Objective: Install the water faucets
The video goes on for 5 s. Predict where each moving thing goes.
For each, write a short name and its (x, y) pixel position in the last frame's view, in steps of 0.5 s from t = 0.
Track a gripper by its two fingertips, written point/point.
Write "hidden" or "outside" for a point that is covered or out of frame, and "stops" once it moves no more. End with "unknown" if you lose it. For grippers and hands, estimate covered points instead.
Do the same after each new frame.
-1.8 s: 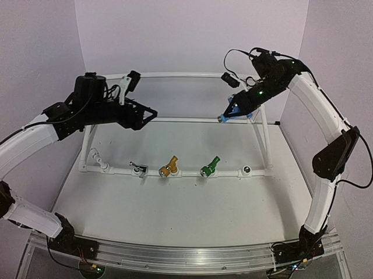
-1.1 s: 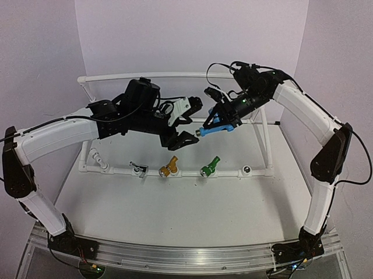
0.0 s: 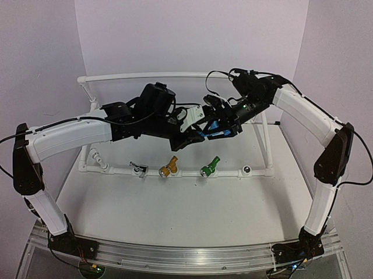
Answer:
blue faucet: (214, 128) (210, 123) (217, 125) (229, 118) (256, 152) (250, 160) (248, 164) (248, 166) stops
left gripper: (205, 139)/(200, 130) (203, 137)/(199, 128) (206, 139)/(202, 129) (207, 141)/(198, 119) (177, 115)/(174, 111) (173, 110)/(170, 108) (171, 107)/(168, 105) stops
right gripper: (208, 139)/(203, 130) (213, 138)/(209, 131) (209, 129)/(211, 126) (223, 123)/(225, 120) (258, 158)/(255, 153) (252, 166)/(250, 161) (251, 169)/(248, 164) (251, 171)/(248, 166) (251, 175)/(248, 168) (250, 176)/(247, 169) (248, 174)/(245, 167)

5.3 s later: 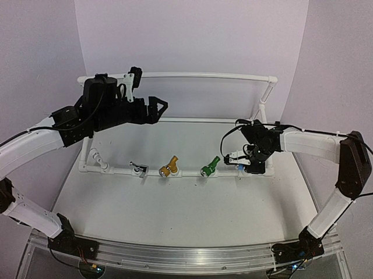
blue faucet: (245, 166) (246, 162) (248, 160) (250, 161) (250, 162) (250, 165) (250, 169) (247, 168) (243, 167) (238, 167) (229, 167)
left gripper: (168, 105)/(166, 103) (168, 105)/(166, 103) (168, 104)/(165, 103) (168, 104)/(165, 103) (170, 107)/(167, 106) (171, 110)/(169, 108) (169, 110)/(167, 108) (137, 125)/(143, 119) (87, 149)/(108, 138) (83, 159)/(102, 151) (77, 159)/(95, 150)
right gripper: (246, 171)/(245, 165) (246, 167)/(247, 162) (246, 165)/(249, 161) (247, 166)/(251, 162) (248, 167)/(251, 163) (248, 170)/(251, 165) (252, 174)/(250, 168) (249, 173)/(247, 167) (245, 172)/(244, 166) (240, 172)/(238, 166) (231, 172)/(229, 166)

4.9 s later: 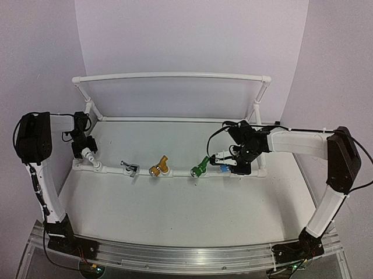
blue faucet: (230, 167) (224, 168) (230, 172) (229, 144) (224, 94) (216, 91) (208, 96) (209, 100) (208, 113) (211, 118) (218, 127)
left gripper: (78, 159)/(96, 151) (75, 153)/(90, 145) (95, 118)/(96, 110) (118, 105)/(114, 99) (142, 107)/(142, 104) (175, 110)/(169, 101) (205, 113)/(194, 98) (206, 117)/(197, 107) (200, 128)/(194, 118) (203, 133)/(197, 122) (202, 136)/(197, 126)
right gripper: (232, 172)/(230, 166) (226, 173)/(225, 167) (232, 177)/(231, 171) (228, 149)/(228, 144) (217, 99)/(219, 95) (209, 96)/(209, 93) (204, 101)/(202, 97) (213, 105)/(206, 98) (221, 121)/(217, 115) (215, 133)/(212, 128) (216, 133)/(215, 129)

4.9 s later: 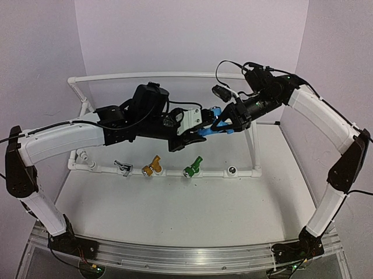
blue faucet: (214, 124) (231, 136) (240, 149) (236, 161) (234, 165) (233, 168) (232, 169) (229, 167) (228, 165) (229, 162) (232, 160)
left gripper: (206, 139)/(201, 128) (185, 120)/(181, 114) (166, 106)/(163, 103) (155, 103)/(152, 100) (153, 102)/(150, 99) (152, 102)/(150, 99) (151, 102)/(149, 100) (151, 103)/(149, 100) (151, 104)/(148, 101) (149, 106)/(147, 103) (150, 109)/(148, 106)
right gripper: (212, 130)/(211, 127) (229, 143)/(230, 139) (240, 156)/(240, 152) (239, 166)/(236, 161) (236, 171)/(234, 165) (236, 174)/(233, 168) (235, 177)/(232, 170) (230, 174)/(230, 167) (227, 171)/(229, 165) (227, 167)/(232, 163) (229, 167)/(234, 164)

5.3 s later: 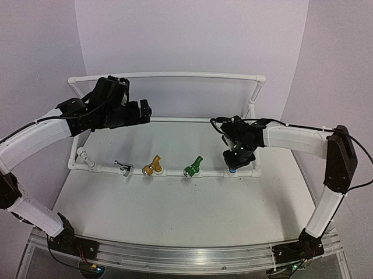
blue faucet: (233, 159) (233, 159) (232, 159) (232, 159) (233, 159) (230, 152) (222, 133) (213, 112) (208, 113) (209, 115) (212, 123)
left gripper: (152, 112)/(150, 108) (155, 111)/(153, 108) (157, 114)/(156, 110) (158, 114)/(157, 110) (159, 113)/(158, 109) (164, 116)/(159, 110) (173, 127)/(159, 115) (193, 141)/(183, 120) (205, 135)/(198, 118) (206, 132)/(201, 120) (208, 137)/(204, 125)
right gripper: (230, 167)/(236, 164) (230, 169)/(236, 165) (231, 173)/(235, 167) (233, 174)/(235, 166) (233, 174)/(235, 166) (231, 167)/(233, 160) (225, 146)/(225, 141) (215, 128)/(214, 123) (210, 129)/(209, 125) (211, 133)/(213, 123) (206, 136)/(207, 131)

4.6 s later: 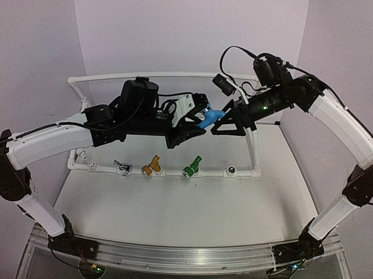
blue faucet: (209, 116) (215, 127) (227, 147) (236, 164) (233, 165) stops
left gripper: (206, 131)/(201, 121) (203, 136)/(199, 125) (178, 128)/(173, 122) (158, 121)/(151, 118) (155, 119)/(149, 116) (155, 117)/(150, 114) stops
right gripper: (212, 134)/(215, 122) (209, 139)/(209, 135) (227, 157)/(226, 151) (240, 170)/(238, 164) (236, 172)/(234, 165) stops

